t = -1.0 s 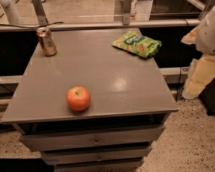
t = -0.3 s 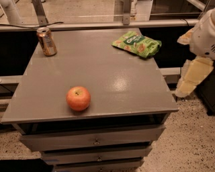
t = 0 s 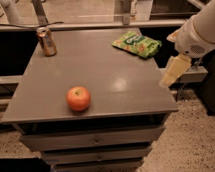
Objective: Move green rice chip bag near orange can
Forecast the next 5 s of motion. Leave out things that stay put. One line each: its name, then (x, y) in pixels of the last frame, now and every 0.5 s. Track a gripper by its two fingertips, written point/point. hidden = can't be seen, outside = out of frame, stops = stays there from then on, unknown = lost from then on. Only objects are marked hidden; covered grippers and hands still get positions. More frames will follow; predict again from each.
green rice chip bag: (137, 45) (137, 45) (137, 45) (137, 44) (136, 42) (136, 42) (135, 41) (132, 36) (123, 22) (118, 23) (106, 26)
robot gripper: (163, 84)/(168, 38) (150, 69)/(160, 33) (144, 58)/(154, 30) (140, 53)/(146, 33) (137, 50)/(140, 39) (137, 49)/(140, 40) (138, 49)/(139, 41) (135, 43)/(136, 37) (128, 28)/(129, 21) (124, 29)/(124, 23) (112, 31)/(113, 25)

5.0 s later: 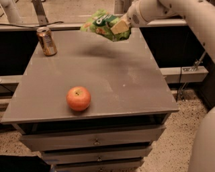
green rice chip bag: (106, 26) (92, 30) (84, 36) (79, 41) (75, 46) (74, 47) (74, 48) stops
robot gripper: (112, 31)/(113, 25) (98, 35)/(99, 29) (90, 41)/(90, 35) (85, 45)/(85, 39) (82, 49)/(81, 43) (80, 49)/(80, 43) (79, 52)/(80, 41) (79, 56)/(82, 38) (83, 56)/(88, 35) (99, 49)/(107, 26) (118, 42)/(129, 18)

